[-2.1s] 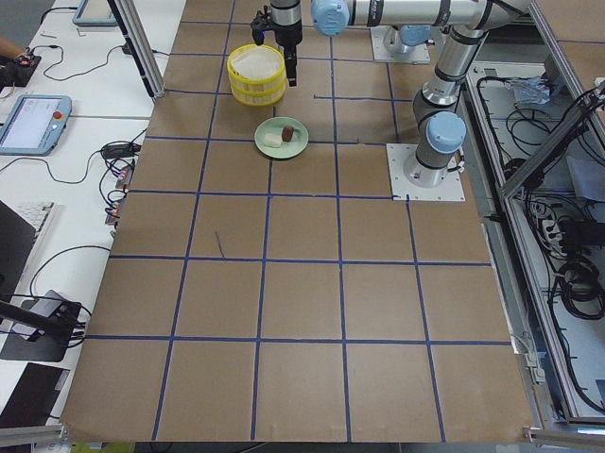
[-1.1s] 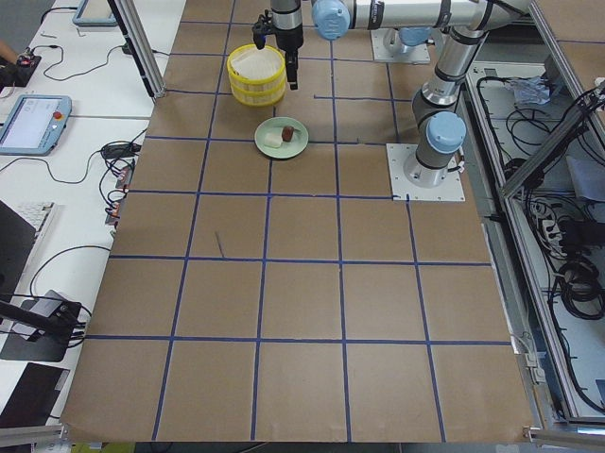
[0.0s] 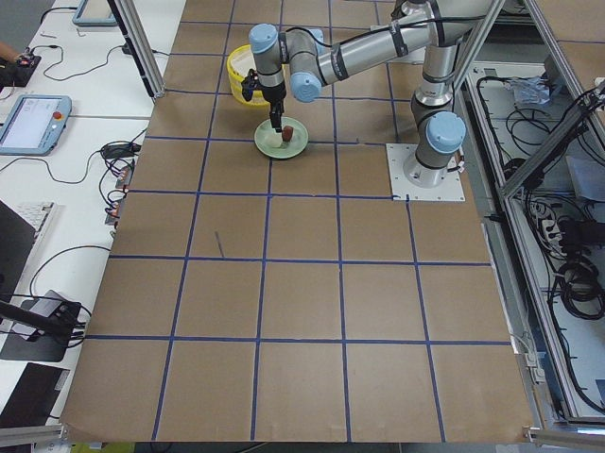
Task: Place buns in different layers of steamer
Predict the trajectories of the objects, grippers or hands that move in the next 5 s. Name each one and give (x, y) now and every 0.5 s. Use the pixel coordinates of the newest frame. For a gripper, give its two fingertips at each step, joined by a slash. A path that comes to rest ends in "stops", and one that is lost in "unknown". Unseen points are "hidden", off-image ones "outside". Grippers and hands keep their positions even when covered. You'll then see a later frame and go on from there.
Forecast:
white bun: (272, 140) (272, 140) (272, 140) (272, 140) (273, 120) (274, 100) (278, 84) (278, 75) (266, 67) (257, 63) (259, 72)
yellow steamer layer: (256, 69) (256, 69) (256, 69) (256, 69) (258, 66) (261, 62) (263, 48) (265, 27) (267, 15) (269, 6) (269, 5)
robot's left gripper: (280, 132)/(282, 114) (275, 148)/(277, 131) (273, 152)/(275, 135) (272, 150)/(273, 138) (271, 144)/(271, 142) (265, 114)/(265, 113) (279, 85)/(279, 84) (281, 76)/(280, 74) (263, 60)/(263, 59) (254, 64)/(254, 63) (256, 75)/(253, 64)
robot's right gripper: outside (267, 9)/outside (256, 28)/(258, 17) (257, 50)/(259, 37) (261, 56)/(262, 49) (264, 52)/(264, 51) (266, 33)/(266, 32) (266, 6)/(266, 5) outside stops

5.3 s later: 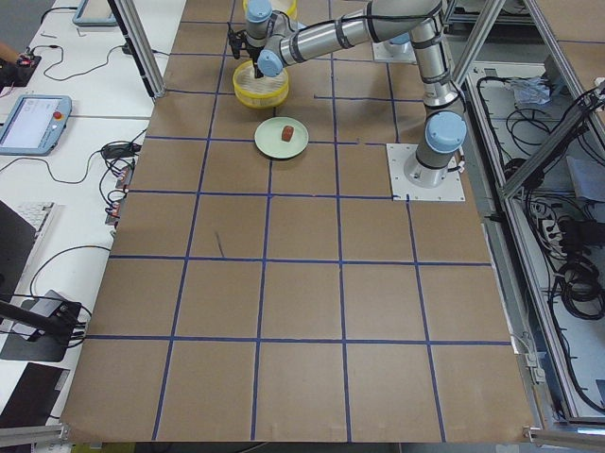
brown bun: (287, 133) (287, 133) (287, 133) (287, 133) (287, 133) (287, 133) (287, 133) (287, 131) (287, 128) (288, 116) (290, 91)
yellow steamer layer: (269, 5) (269, 5) (267, 13) (264, 23) (261, 33) (258, 47) (254, 63) (255, 69) (258, 70) stops
robot's left gripper: (257, 78)/(253, 60) (254, 72)/(251, 52) (252, 68)/(249, 47) (252, 66)/(250, 45) (259, 91)/(259, 70) (279, 128)/(278, 109) (285, 140)/(284, 122) (284, 143)/(282, 125) (285, 135)/(283, 130) (284, 120)/(284, 118) (289, 93)/(289, 92)
robot's right gripper: outside outside outside outside (266, 15)/(267, 13) (264, 32)/(265, 31) (263, 50)/(263, 49) (264, 54)/(264, 53) (267, 53)/(267, 52) stops

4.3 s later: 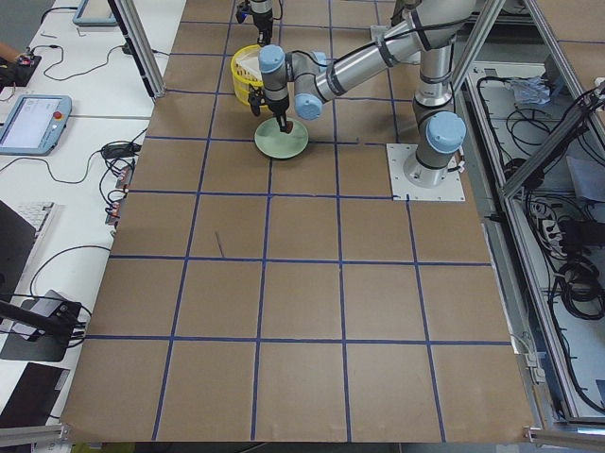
brown bun: (287, 126) (289, 102) (290, 77) hidden hidden hidden (250, 75) stops
robot's left gripper: (283, 131)/(283, 129) (288, 101)/(287, 100) (285, 83)/(285, 82) (268, 70)/(267, 68) (248, 58)/(247, 56) (240, 59)/(238, 55) (244, 62)/(235, 43) (252, 87)/(250, 67) (286, 87)/(284, 66) (301, 82)/(298, 62) (302, 83)/(300, 63)
robot's right gripper: (268, 54)/(269, 53) (268, 54)/(269, 53) (261, 46)/(266, 34) (266, 7)/outside outside outside stops

